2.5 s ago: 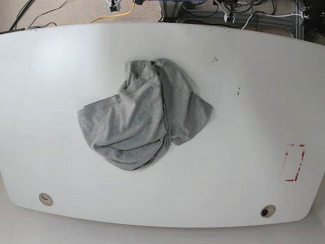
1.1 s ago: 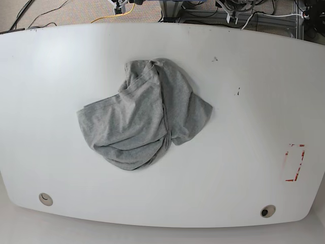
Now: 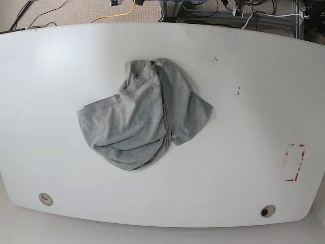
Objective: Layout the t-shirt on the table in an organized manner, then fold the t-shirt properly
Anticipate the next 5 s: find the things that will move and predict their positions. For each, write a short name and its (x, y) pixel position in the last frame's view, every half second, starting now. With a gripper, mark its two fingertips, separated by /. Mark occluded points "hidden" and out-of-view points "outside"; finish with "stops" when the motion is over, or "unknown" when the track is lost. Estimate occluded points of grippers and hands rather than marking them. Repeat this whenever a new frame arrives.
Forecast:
robot's left gripper: (236, 8)/(226, 6) (240, 4)/(230, 2) (253, 3)/outside (267, 10)/(255, 7) (285, 35)/(272, 33) (286, 69)/(272, 67) (270, 93)/(255, 91) (260, 100)/(246, 98) (255, 101)/(234, 96) stops
robot's right gripper: outside outside outside outside (103, 18)/(96, 19) (96, 58)/(87, 58) (88, 104)/(74, 103) (81, 132)/(68, 131) (79, 122)/(69, 120) (89, 116)/(78, 115) (91, 119)/(73, 117)

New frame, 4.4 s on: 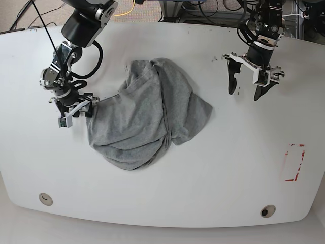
grey t-shirt: (146, 116) (146, 116) (146, 116) (146, 116) (146, 116) (146, 115) (145, 114) (144, 113) (143, 112) (147, 113) (155, 128)
robot's left gripper: (255, 101)/(233, 95) (255, 100)/(233, 95) (255, 100)/(233, 95) (256, 100)/(234, 95) (256, 101)/(234, 96) (248, 108)/(227, 104) (223, 115)/(203, 110) (210, 123)/(191, 118) (196, 123)/(195, 123) (218, 127)/(218, 127) (243, 173)/(243, 173)
robot's right gripper: (88, 118)/(77, 117) (89, 118)/(74, 117) (89, 121)/(69, 119) (98, 121)/(78, 120) (94, 119)/(86, 119) (88, 116)/(88, 116) (84, 112)/(84, 112) (80, 113)/(79, 113) (82, 111)/(81, 111) (79, 117)/(79, 117) (64, 148)/(63, 148)

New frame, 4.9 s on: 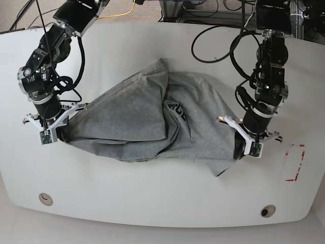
grey t-shirt: (156, 120) (148, 159) (152, 197) (178, 221) (191, 217) (172, 185) (151, 152) (149, 133) (151, 123) (152, 119) (154, 116)
robot's left gripper: (238, 161)/(237, 161) (256, 217)/(255, 217) outside outside outside (261, 207)/(261, 207) (256, 129)/(256, 129) (265, 94)/(265, 94) (270, 78)/(270, 78) (280, 73)/(264, 63) (298, 77)/(278, 68)
robot's right gripper: (67, 140)/(66, 141) (46, 184)/(45, 184) (29, 241)/(28, 241) outside outside (44, 161)/(43, 161) (72, 105)/(71, 106) (81, 77)/(80, 78) (83, 62)/(82, 62) (95, 53)/(73, 56) (76, 78)/(52, 81)

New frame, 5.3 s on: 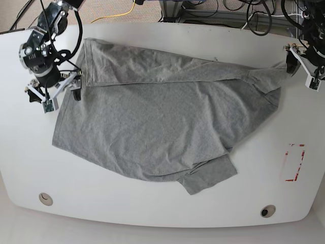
robot's left gripper: (311, 84)/(291, 76) (319, 89)/(298, 83) outside/(305, 85) outside/(304, 90) (306, 99)/(285, 95) (282, 112)/(260, 106) (278, 117)/(256, 110) (278, 116)/(256, 109) (285, 108)/(264, 102) (295, 102)/(276, 104) (276, 116)/(260, 117)
robot's right gripper: (77, 101)/(52, 106) (95, 146)/(73, 150) (121, 163)/(101, 168) (130, 153)/(112, 157) (107, 139)/(88, 144) (76, 129)/(56, 131) (72, 123)/(54, 121) (90, 130)/(72, 129) (83, 128)/(82, 128) (81, 125)/(80, 125) (80, 119)/(79, 119)

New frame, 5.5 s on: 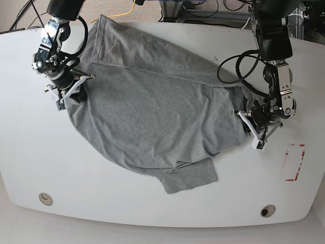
grey t-shirt: (158, 105) (162, 103) stops
robot's left gripper: (245, 133)/(244, 133) (252, 156)/(249, 155) (265, 166)/(257, 163) (283, 178)/(263, 172) (286, 166)/(265, 158) (271, 143)/(249, 130) (262, 124)/(240, 110) (260, 115)/(238, 101) (255, 100)/(234, 87) (239, 80)/(217, 69) (233, 70)/(211, 61)
robot's right gripper: (84, 101)/(83, 101) (105, 68)/(104, 69) (109, 64)/(99, 66) (96, 93)/(67, 99) (100, 141)/(73, 147) (126, 161)/(102, 166) (133, 159)/(112, 160) (162, 153)/(141, 158) (151, 154)/(147, 154) (146, 154)/(145, 154) (146, 154)/(145, 154)

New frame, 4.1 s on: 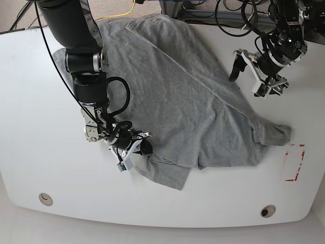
grey t-shirt: (165, 102) (164, 102) (164, 102) (163, 101) (163, 100) (163, 98) (156, 97) (155, 94) stops
robot's left gripper: (253, 96)/(232, 83) (237, 79)/(215, 68) (232, 69)/(211, 60) (213, 76)/(193, 67) (193, 69)/(191, 68) (231, 90)/(230, 89) (267, 137)/(263, 135) (262, 148)/(259, 146) (243, 124)/(230, 111) (257, 84)/(241, 72) (246, 65)/(230, 53)
robot's right gripper: (150, 154)/(148, 154) (146, 154)/(145, 154) (146, 154)/(145, 154) (146, 154)/(145, 154) (146, 154)/(144, 154) (125, 153)/(124, 153) (98, 132)/(97, 132) (97, 106)/(96, 106) (101, 110)/(88, 112) (102, 113)/(88, 115) (103, 113)/(89, 115)

